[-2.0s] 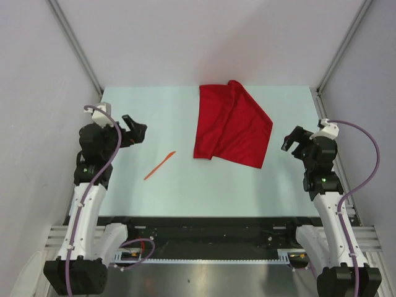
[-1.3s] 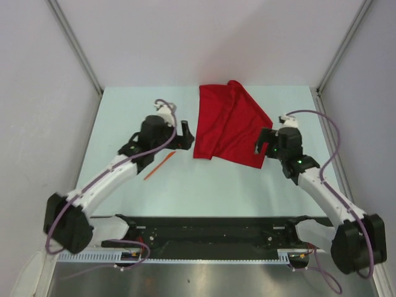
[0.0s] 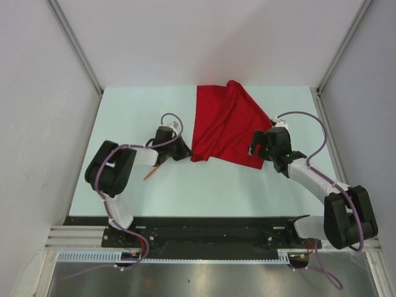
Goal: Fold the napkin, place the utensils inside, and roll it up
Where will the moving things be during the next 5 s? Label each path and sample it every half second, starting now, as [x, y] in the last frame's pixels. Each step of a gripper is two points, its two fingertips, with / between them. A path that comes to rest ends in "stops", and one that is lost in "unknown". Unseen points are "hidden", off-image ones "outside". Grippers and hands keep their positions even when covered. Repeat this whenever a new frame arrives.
red cloth napkin: [230, 126] [225, 126] [222, 127] [219, 129] [206, 132] [193, 135] [187, 136] [193, 136] [217, 136] [222, 135] [222, 135]
robot's left gripper: [194, 154]/[194, 154] [178, 146]/[178, 146] [170, 144]/[170, 144] [160, 135]/[160, 135] [144, 137]/[144, 137] [129, 139]/[129, 139] [124, 141]/[124, 141] [128, 143]/[128, 143] [155, 141]/[155, 141] [158, 141]/[162, 140] [159, 141]/[162, 140]
robot's right gripper: [250, 148]/[267, 153] [254, 156]/[263, 158] [255, 164]/[263, 166] [257, 173]/[265, 174] [258, 127]/[270, 134] [248, 116]/[256, 122] [232, 116]/[239, 122] [238, 117]/[238, 117] [272, 118]/[272, 118] [277, 119]/[287, 127] [235, 140]/[248, 143]

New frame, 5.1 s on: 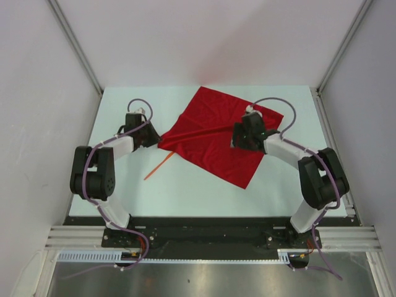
red cloth napkin: [222, 135] [222, 135] [222, 140] [222, 142] [222, 142] [222, 142] [222, 142] [222, 142] [222, 141] [228, 139] [244, 137]
orange plastic knife: [160, 165] [160, 165] [160, 165] [160, 165] [160, 165] [160, 165] [160, 165] [160, 165] [160, 165] [162, 163] [173, 154]
robot's left gripper: [159, 141]/[162, 140] [158, 143]/[164, 140] [155, 147]/[166, 141] [151, 153]/[161, 148] [156, 151]/[160, 149] [152, 148]/[152, 148] [148, 151]/[151, 149] [156, 150]/[166, 145] [155, 143]/[165, 137] [156, 133]/[166, 127] [150, 128]/[164, 124]
robot's right gripper: [232, 144]/[246, 146] [234, 174]/[248, 176] [237, 190]/[251, 193] [234, 185]/[248, 189] [236, 174]/[251, 178] [264, 134]/[276, 144] [277, 122]/[286, 133] [280, 112]/[283, 122] [279, 114]/[280, 116] [289, 113]/[289, 113] [309, 112]/[309, 112]

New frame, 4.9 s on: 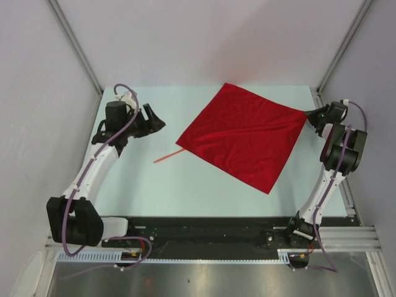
red cloth napkin: [244, 137] [248, 136] [249, 136] [248, 136] [235, 136] [229, 137] [229, 137] [228, 137] [228, 137] [229, 137] [234, 139]
robot's left gripper: [151, 128]/[164, 124] [154, 148]/[167, 144] [165, 145]/[177, 143] [169, 143]/[182, 140] [148, 132]/[161, 128] [145, 137]/[158, 134] [145, 138]/[158, 135] [145, 138]/[158, 135] [149, 142]/[163, 139] [154, 146]/[167, 143] [160, 147]/[173, 144]
robot's right gripper: [307, 113]/[307, 113] [314, 109]/[314, 109] [311, 114]/[311, 114] [291, 104]/[291, 104] [216, 108]/[216, 108] [195, 125]/[195, 125] [193, 132]/[193, 132] [183, 133]/[195, 132] [239, 115]/[252, 119] [244, 134]/[254, 139] [257, 142]/[257, 142]

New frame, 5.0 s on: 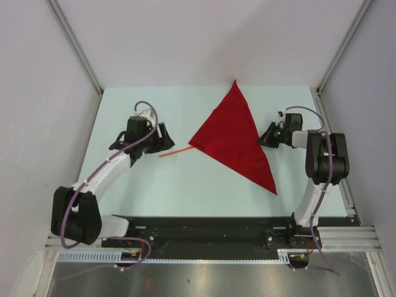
red cloth napkin: [233, 139] [255, 141] [249, 137] [248, 137] [247, 138] [248, 138] [242, 142] [235, 143] stops
robot's left gripper: [160, 147]/[173, 144] [175, 144]/[189, 142] [187, 144]/[200, 143] [182, 151]/[194, 149] [177, 150]/[189, 147] [175, 148]/[187, 145] [173, 147]/[185, 144] [172, 147]/[183, 143] [175, 149]/[187, 146] stops
robot's right gripper: [257, 142]/[257, 142] [278, 143]/[279, 144] [230, 138]/[244, 137] [214, 143]/[227, 139] [209, 147]/[221, 141] [212, 143]/[217, 141] [208, 141]/[208, 141] [193, 144]/[207, 140] [238, 176]/[256, 178] [254, 190]/[269, 194] [257, 195]/[266, 197]

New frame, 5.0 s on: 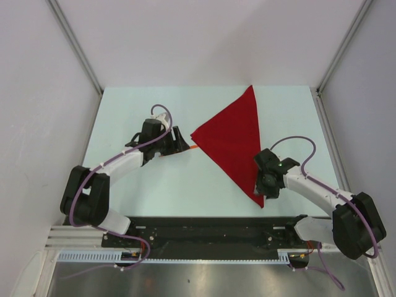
robot's left gripper: [177, 150]/[189, 147] [179, 150]/[190, 147] [180, 149]/[191, 146] [180, 149]/[191, 146] [180, 149]/[191, 146] [178, 148]/[189, 145] [169, 141]/[180, 136] [129, 130]/[145, 122] [129, 139]/[144, 130] stops
robot's right gripper: [258, 195]/[266, 197] [262, 196]/[267, 198] [264, 199]/[271, 201] [259, 198]/[269, 201] [265, 204]/[269, 205] [263, 202]/[272, 204] [226, 162]/[239, 163] [173, 150]/[182, 143] [167, 157]/[173, 148] [168, 159]/[174, 151] [163, 181]/[171, 173]

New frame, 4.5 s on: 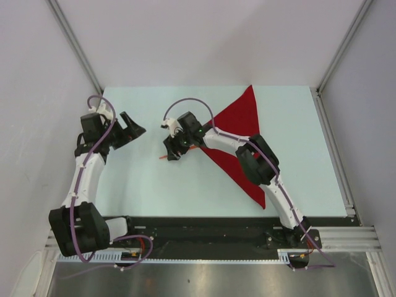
orange plastic knife: [179, 152] [178, 155] [176, 159] [175, 161] [175, 161] [180, 160] [195, 155] [239, 139] [251, 136] stops
robot's right gripper: [169, 160]/[175, 152] [163, 182]/[171, 174] [170, 174]/[181, 170] [173, 161]/[181, 156] [176, 165]/[182, 160] [180, 165]/[182, 163] [196, 163]/[196, 163] [246, 139]/[246, 139] [253, 142]/[253, 142] [254, 140]/[254, 140] [237, 141]/[250, 140]

